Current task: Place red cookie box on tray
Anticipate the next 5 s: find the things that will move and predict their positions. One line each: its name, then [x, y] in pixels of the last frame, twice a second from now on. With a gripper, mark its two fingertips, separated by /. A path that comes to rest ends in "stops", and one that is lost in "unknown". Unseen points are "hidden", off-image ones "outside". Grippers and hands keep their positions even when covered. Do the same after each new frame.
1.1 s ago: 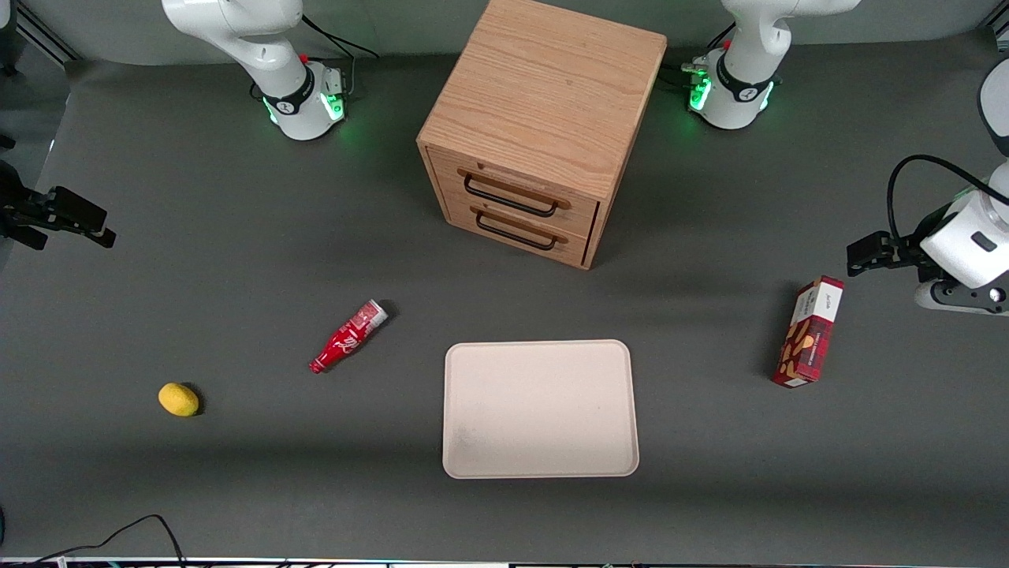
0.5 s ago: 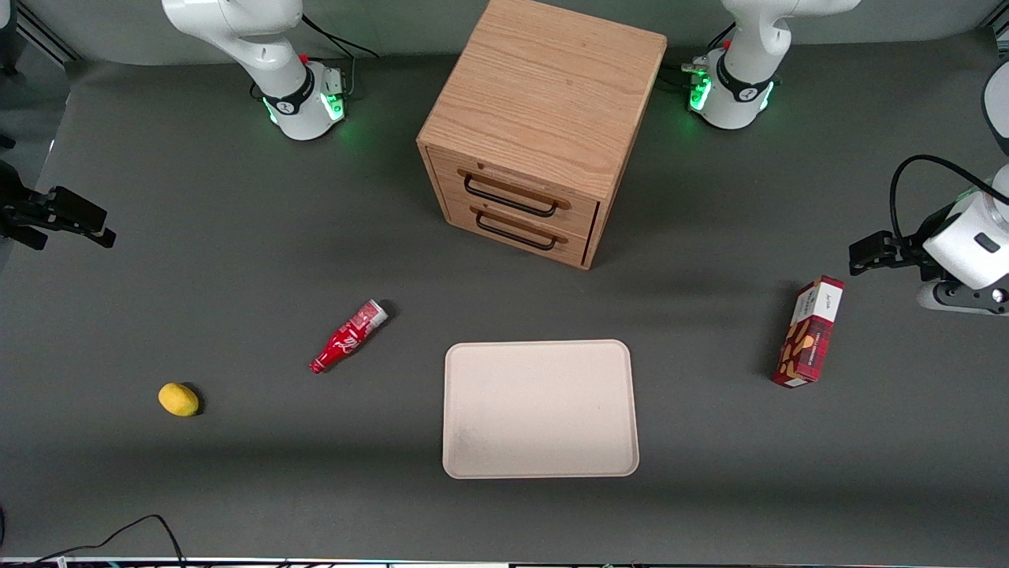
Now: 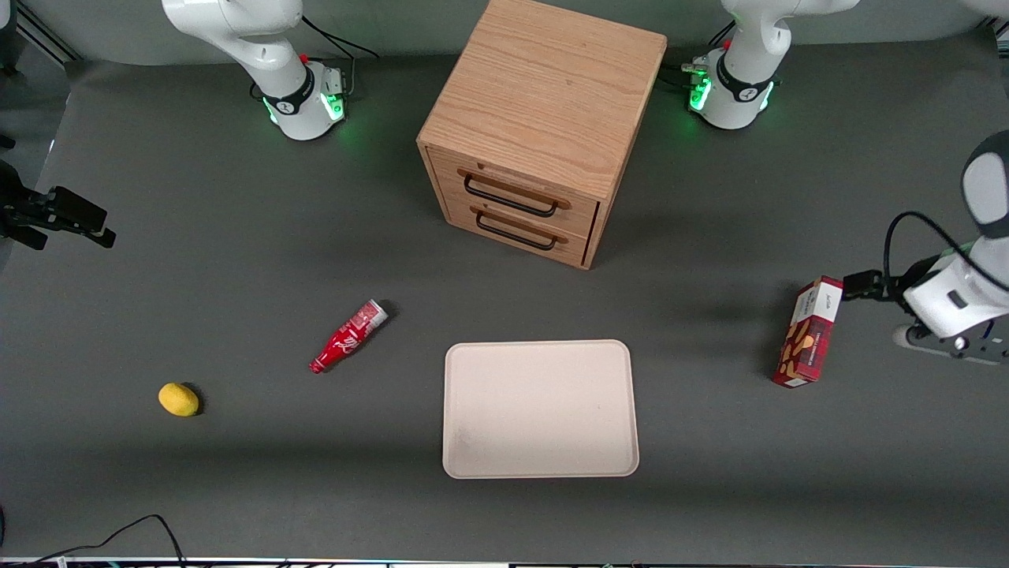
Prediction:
red cookie box: [809, 331] [809, 331] [809, 331] [809, 331] [809, 331] [806, 333] [822, 319] [830, 311] [710, 333] [620, 382] [603, 400]
gripper: [845, 295]/[903, 306] [822, 322]/[871, 336] [796, 326]/[841, 342] [787, 328]/[829, 345] [790, 331]/[820, 343] [795, 335]/[812, 342] [802, 325]/[820, 333] [824, 312]/[847, 321] [691, 339]/[714, 343] [586, 395]/[605, 395] [593, 409]/[611, 408]

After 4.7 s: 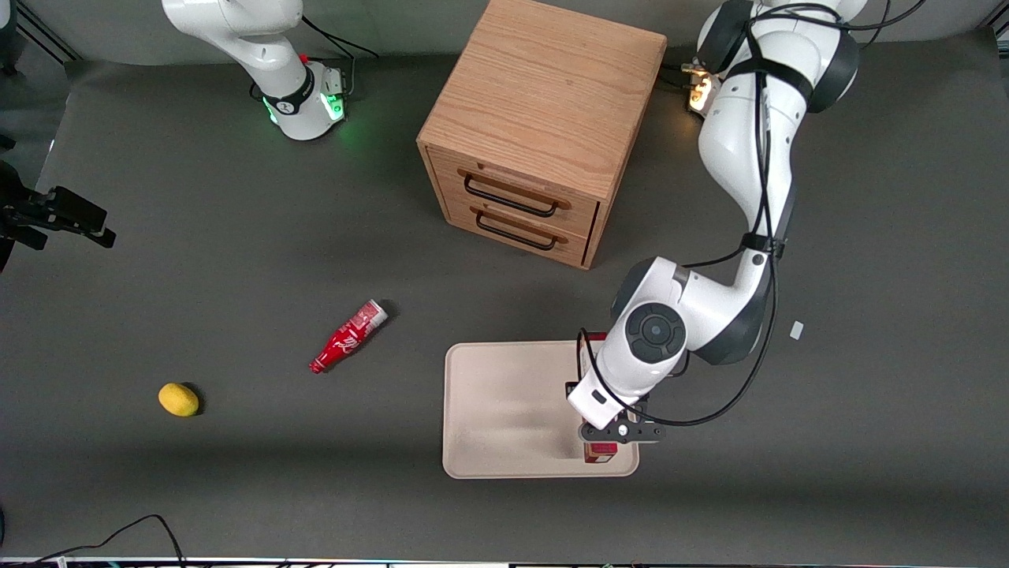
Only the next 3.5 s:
gripper: [586, 404]/[605, 404] [595, 409]/[613, 409] [595, 409]/[614, 408] [584, 409]/[628, 408] [585, 402]/[631, 401] [630, 372]/[684, 371] [737, 353]/[798, 358] [838, 282]/[903, 289]

